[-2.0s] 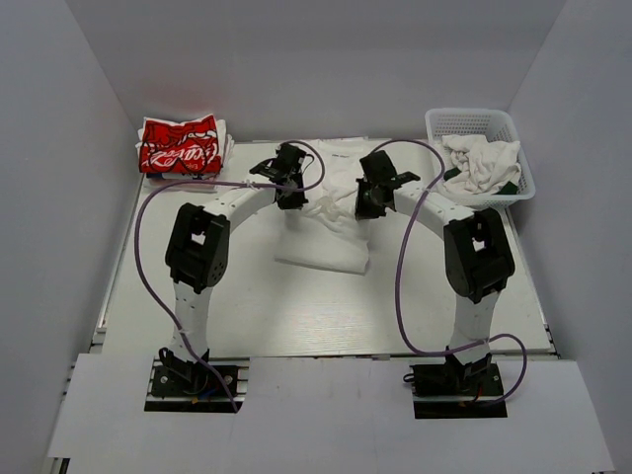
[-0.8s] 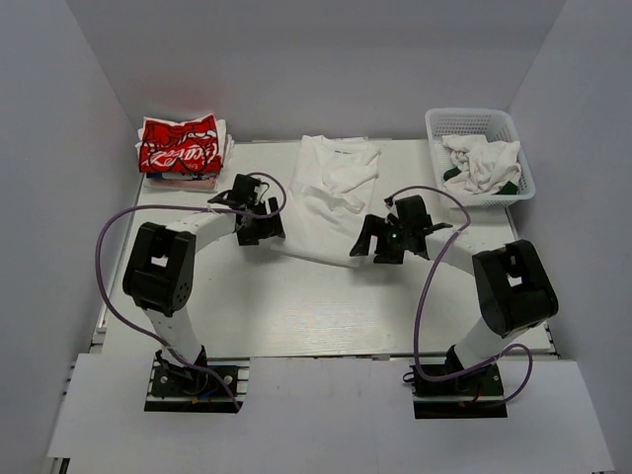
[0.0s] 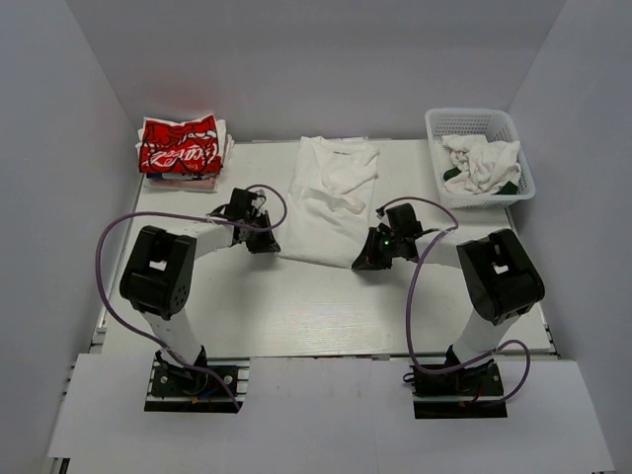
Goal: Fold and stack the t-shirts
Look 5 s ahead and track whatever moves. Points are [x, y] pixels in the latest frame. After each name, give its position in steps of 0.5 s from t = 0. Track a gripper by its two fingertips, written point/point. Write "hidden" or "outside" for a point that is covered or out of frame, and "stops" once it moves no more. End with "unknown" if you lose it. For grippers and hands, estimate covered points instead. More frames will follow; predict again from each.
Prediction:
white t-shirt: [329, 202] [318, 232] [312, 243] [307, 233] [308, 219] [311, 214] [311, 215] [315, 241] [309, 247] stops
robot's left gripper: [279, 249]/[279, 249] [274, 256]/[274, 256] [264, 234]/[264, 234] [261, 199]/[261, 199] [270, 173]/[270, 173] [267, 181]/[293, 173] [285, 211]/[309, 207] [288, 259]/[311, 256] [274, 229]/[301, 226] [264, 236]/[291, 231] [256, 211]/[284, 209]
robot's right gripper: [353, 266]/[353, 266] [363, 277]/[363, 277] [360, 247]/[360, 247] [354, 217]/[354, 217] [352, 195]/[352, 195] [348, 184]/[367, 194] [325, 189]/[342, 198] [332, 226]/[351, 234] [329, 249]/[347, 248] [334, 261]/[351, 266] [336, 263]/[354, 265]

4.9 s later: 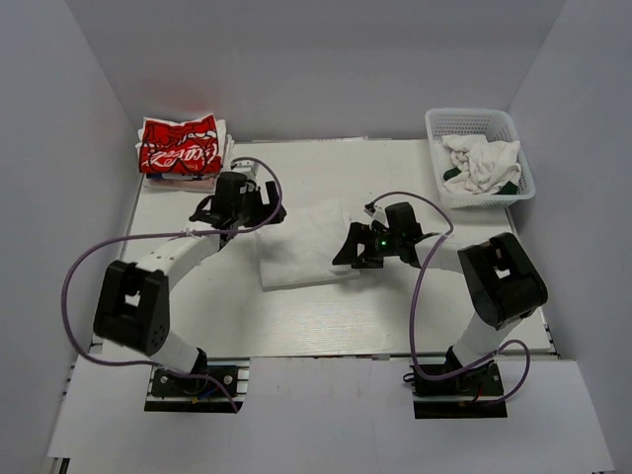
white t-shirt: [309, 247] [311, 247] [322, 243] [310, 227] [270, 188] [230, 147] [209, 132] [200, 140] [190, 140] [184, 141] [181, 141]
robot's left gripper: [258, 215]/[285, 213] [256, 257]/[283, 251] [287, 243]/[290, 242] [281, 213]/[281, 213] [231, 158]/[231, 158] [201, 113]/[201, 113] [178, 98]/[178, 99] [154, 118]/[154, 119] [144, 130]/[144, 130] [115, 139]/[145, 137] [126, 138]/[157, 126]
robot's right gripper: [334, 261]/[352, 264] [340, 260]/[359, 257] [352, 248]/[373, 242] [367, 245]/[393, 240] [375, 241]/[402, 237] [369, 225]/[397, 222] [360, 228]/[386, 225] [353, 224]/[378, 222] [349, 224]/[373, 223] [346, 224]/[370, 224] [349, 217]/[373, 215]

